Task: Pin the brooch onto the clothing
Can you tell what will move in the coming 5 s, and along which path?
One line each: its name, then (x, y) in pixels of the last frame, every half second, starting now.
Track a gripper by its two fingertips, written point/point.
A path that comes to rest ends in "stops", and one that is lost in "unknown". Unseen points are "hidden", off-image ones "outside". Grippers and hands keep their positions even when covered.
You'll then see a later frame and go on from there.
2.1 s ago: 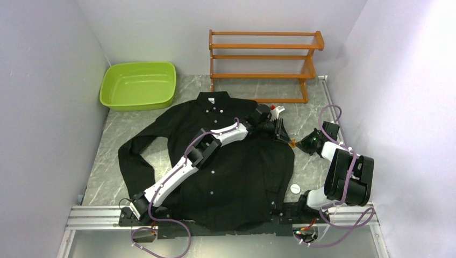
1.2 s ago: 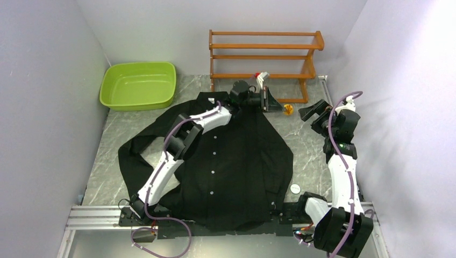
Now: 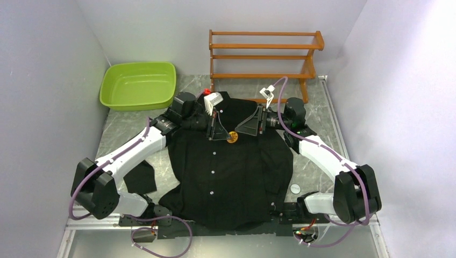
orange round brooch: (232, 137) (232, 138) (232, 138) (237, 126) (222, 135) (222, 139) (224, 141) (225, 138) (224, 139) (215, 138) (202, 136)
robot's left gripper: (230, 137)/(230, 137) (231, 138)/(231, 138) (230, 138)/(230, 138) (203, 123)/(218, 130) (193, 137)/(209, 134) (202, 141)/(213, 135) (215, 141)/(219, 137) (221, 137)/(222, 136) (224, 138)/(224, 138) (216, 137)/(216, 137) (195, 133)/(195, 133)
robot's right gripper: (235, 129)/(237, 126) (233, 137)/(233, 134) (232, 137)/(232, 137) (237, 123)/(237, 122) (224, 132)/(224, 132) (224, 144)/(224, 144) (222, 142)/(222, 142) (223, 140)/(223, 140) (223, 139)/(223, 139) (219, 142)/(228, 130) (224, 128)/(239, 109)

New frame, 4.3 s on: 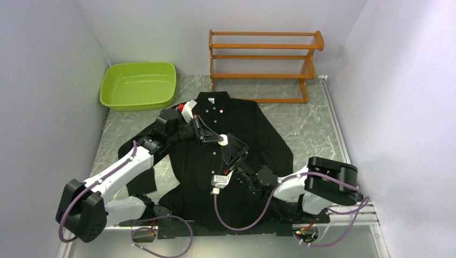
orange round brooch: (223, 140) (203, 135) (200, 138) (215, 144) (222, 152) (222, 152) (221, 149) (222, 147) (225, 142) (228, 135) (229, 134)
robot's left gripper: (222, 139)/(222, 139) (202, 134)/(202, 134) (198, 136)/(198, 136) (215, 142)/(215, 142) (221, 150)/(221, 150) (221, 150)/(221, 150) (215, 145)/(221, 153) (210, 146)/(216, 154) (214, 146)/(218, 156) (209, 142)/(214, 150) (201, 142)/(208, 140)
robot's right gripper: (220, 144)/(226, 135) (215, 136)/(230, 118) (223, 139)/(230, 125) (224, 148)/(223, 132) (222, 150)/(221, 142) (224, 151)/(222, 148) (223, 148)/(223, 147) (225, 147)/(225, 146) (228, 142)/(228, 142) (230, 134)/(231, 133) (231, 136)/(231, 135)

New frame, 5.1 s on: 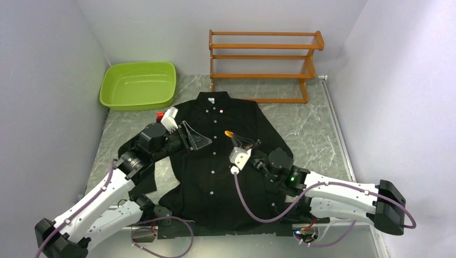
orange round brooch: (229, 134) (231, 134) (228, 133) (225, 131) (222, 132) (220, 144) (218, 155) (219, 155) (224, 152) (220, 147) (210, 137)
robot's left gripper: (205, 144)/(211, 140) (217, 135)/(222, 130) (227, 136)/(230, 133) (230, 134)/(230, 134) (217, 132)/(217, 132) (207, 144)/(207, 144) (215, 155)/(215, 155) (217, 155)/(217, 155) (222, 152)/(222, 152) (219, 147)/(219, 147) (206, 138)/(206, 138)
robot's right gripper: (231, 136)/(231, 135) (231, 136)/(232, 136) (230, 137)/(230, 137) (230, 138)/(232, 135) (226, 147)/(237, 128) (229, 150)/(237, 128) (230, 158)/(228, 140) (230, 153)/(229, 138) (228, 150)/(228, 142) (226, 146)/(230, 135) (233, 141)/(241, 132)

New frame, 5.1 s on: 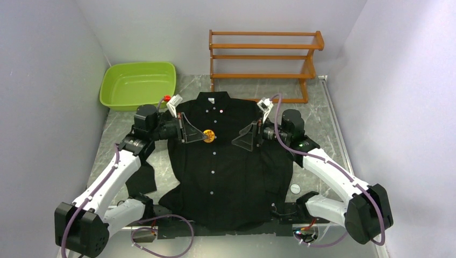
orange round brooch: (209, 135) (209, 142) (208, 146) (211, 147) (216, 148) (221, 149) (222, 149) (222, 151) stops
robot's left gripper: (206, 136)/(206, 136) (206, 141)/(206, 141) (206, 146)/(206, 146) (205, 146)/(205, 147) (193, 139)/(203, 143) (190, 132)/(202, 137) (196, 133)/(205, 136) (207, 137)/(212, 136) (222, 147)/(224, 147) stops
robot's right gripper: (232, 141)/(239, 132) (217, 139)/(218, 133) (208, 144)/(210, 140) (208, 146)/(208, 146) (215, 140)/(215, 140) (222, 149)/(222, 149) (224, 150)/(224, 151) stops

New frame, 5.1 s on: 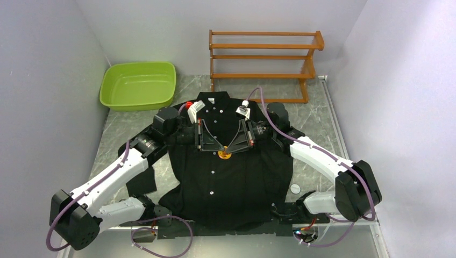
orange round brooch: (224, 153) (223, 151) (220, 143) (220, 133) (220, 131) (216, 130) (211, 129) (211, 121) (216, 117) (230, 114) (237, 126)
robot's left gripper: (224, 149)/(224, 149) (224, 148)/(224, 148) (218, 138)/(218, 138) (219, 128)/(219, 128) (218, 127)/(218, 127) (215, 131)/(215, 131) (210, 131)/(210, 131) (209, 117)/(209, 117) (216, 114)/(216, 114) (230, 110)/(230, 110) (238, 124)/(238, 124)
robot's right gripper: (225, 152)/(225, 152) (225, 146)/(227, 151) (239, 136)/(242, 137) (242, 139)/(245, 134) (242, 139)/(245, 134) (240, 135)/(252, 133) (239, 145)/(251, 142) (247, 147)/(248, 147) (249, 146)/(259, 145) (249, 131)/(260, 134) (254, 131)/(263, 133)

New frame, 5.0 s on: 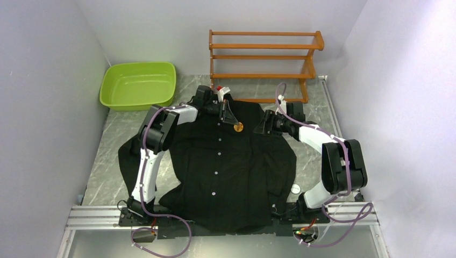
orange round brooch: (238, 127) (230, 126) (228, 124) (228, 122) (230, 120) (236, 125) (240, 127) (244, 128) stops
robot's left gripper: (238, 124)/(238, 124) (228, 123)/(228, 123) (228, 122)/(228, 122) (228, 120)/(228, 120) (230, 117)/(230, 117) (236, 123)/(236, 123) (242, 124)/(242, 124) (243, 127)/(243, 127) (247, 123)/(247, 123) stops
robot's right gripper: (254, 131)/(263, 133) (246, 133)/(253, 132) (248, 135)/(249, 135) (245, 131)/(245, 131) (241, 140)/(250, 138) (251, 131)/(259, 131) (249, 131)/(257, 131) (250, 131)/(257, 132) (248, 130)/(255, 131) (247, 125)/(251, 126) (246, 125)/(248, 126)

